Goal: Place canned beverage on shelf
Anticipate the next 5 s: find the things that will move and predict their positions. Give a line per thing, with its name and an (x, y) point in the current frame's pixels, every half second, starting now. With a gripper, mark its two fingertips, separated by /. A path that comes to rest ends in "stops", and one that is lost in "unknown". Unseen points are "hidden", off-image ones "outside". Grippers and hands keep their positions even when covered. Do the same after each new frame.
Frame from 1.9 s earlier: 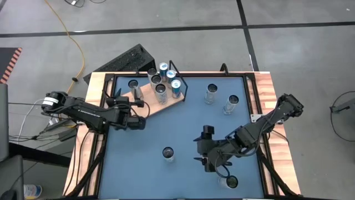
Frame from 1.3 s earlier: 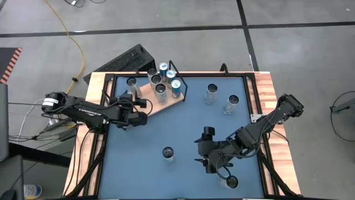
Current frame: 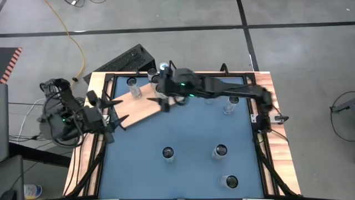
white printed beverage can: (134, 88) (134, 88) (134, 88) (134, 88) (134, 88) (134, 88) (135, 89) (136, 92) (131, 113) (126, 117) (126, 117)
robot's left gripper: (122, 100)/(129, 114) (113, 102)/(120, 117) (108, 68)/(116, 77) (126, 67)/(133, 77) (129, 69)/(134, 77) (131, 76)/(136, 84) (131, 79)/(135, 88) (129, 80)/(134, 88) (132, 85)/(135, 89) (133, 97)/(134, 98) (133, 115)/(133, 116)
robot's right gripper: (147, 98)/(149, 82) (133, 81)/(138, 68) (167, 81)/(170, 65) (194, 80)/(197, 61) (192, 91)/(193, 74) (191, 95)/(191, 78) (192, 96)/(192, 79) (193, 96)/(193, 80) (193, 97)/(193, 81) (196, 112)/(193, 95) (185, 120)/(183, 104)

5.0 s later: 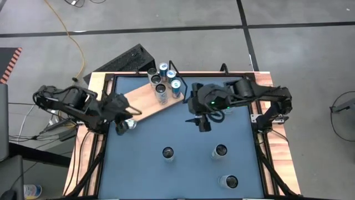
white printed beverage can: (126, 117) (125, 116) (123, 115) (123, 115) (123, 115) (125, 118) (126, 119) (128, 120) (131, 122) (136, 124) (136, 124)
robot's right gripper: (185, 120)/(183, 104) (147, 117)/(149, 101) (132, 124)/(135, 111) (126, 127)/(129, 114) (127, 123)/(130, 111) (127, 124)/(130, 112) (129, 126)/(131, 115) (131, 125)/(133, 118) (140, 126)/(141, 119) (151, 127)/(152, 121) (151, 128)/(152, 122)

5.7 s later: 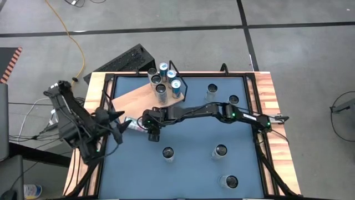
white printed beverage can: (136, 124) (135, 114) (148, 105) (150, 115) (150, 123) (151, 129) (151, 130) (151, 130) (151, 129) (153, 127) (150, 116)
robot's left gripper: (127, 113)/(133, 122) (123, 113)/(127, 124) (117, 98)/(121, 108) (120, 103)/(124, 115) (133, 114)/(134, 128) (137, 123)/(135, 139) (145, 124)/(143, 140) (147, 124)/(145, 140) (147, 124)/(146, 136) (147, 123)/(146, 135) (145, 109)/(146, 120)
robot's right gripper: (148, 130)/(149, 123) (148, 121)/(149, 114) (164, 112)/(165, 104) (165, 123)/(165, 114) (167, 132)/(166, 123) (168, 134)/(166, 125) (167, 132)/(166, 123) (167, 133)/(166, 123) (167, 134)/(166, 123) (178, 136)/(176, 124) (200, 130)/(199, 117)

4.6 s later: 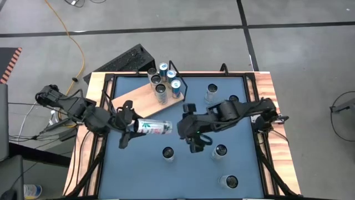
white printed beverage can: (153, 127) (149, 113) (145, 100) (141, 86) (140, 81) (140, 79) (139, 82) (140, 83) (141, 84) stops
robot's left gripper: (147, 121)/(147, 133) (144, 106)/(144, 117) (141, 90)/(142, 100) (134, 78)/(136, 86) (136, 77)/(138, 85) (136, 75)/(138, 82) (136, 80)/(137, 87) (136, 79)/(137, 87) (139, 79)/(139, 87) (141, 77)/(142, 85) (141, 78)/(142, 86)
robot's right gripper: (181, 135)/(180, 123) (201, 128)/(201, 115) (209, 132)/(209, 118) (212, 138)/(210, 124) (217, 146)/(214, 132) (229, 152)/(227, 137) (233, 155)/(231, 139) stops

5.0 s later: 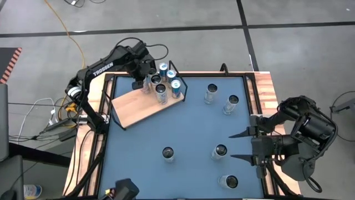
robot's left gripper: (141, 78)/(142, 86) (141, 78)/(142, 87) (139, 77)/(141, 86) (139, 77)/(142, 86) (136, 76)/(139, 88) (138, 69)/(142, 81) (151, 66)/(152, 81) (147, 81)/(143, 100) (147, 85)/(141, 105) (148, 85)/(141, 104) (154, 84)/(150, 103)
robot's right gripper: (232, 154)/(230, 138) (232, 154)/(230, 138) (232, 154)/(230, 138) (232, 154)/(230, 138) (232, 154)/(230, 138) (224, 129)/(227, 114) (202, 105)/(201, 91) (162, 116)/(159, 108) (151, 101)/(151, 101) (153, 94)/(153, 94) (163, 94)/(163, 94)

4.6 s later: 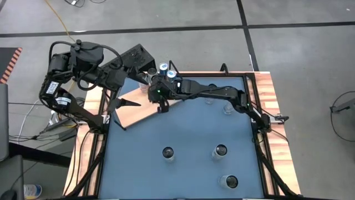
robot's left gripper: (148, 84)/(142, 104) (156, 85)/(153, 103) (146, 105)/(136, 125) (147, 99)/(144, 120) (128, 81)/(132, 98) (116, 70)/(127, 80) (131, 80)/(141, 93) (142, 91)/(148, 105) stops
robot's right gripper: (153, 94)/(153, 94) (173, 93)/(173, 93) (229, 99)/(229, 99) (234, 112)/(234, 112) (228, 113)/(228, 113) (236, 88)/(236, 88) (232, 97)/(232, 96) (224, 115)/(227, 105) (230, 102)/(236, 94) (227, 100)/(230, 92) (222, 90)/(227, 82)

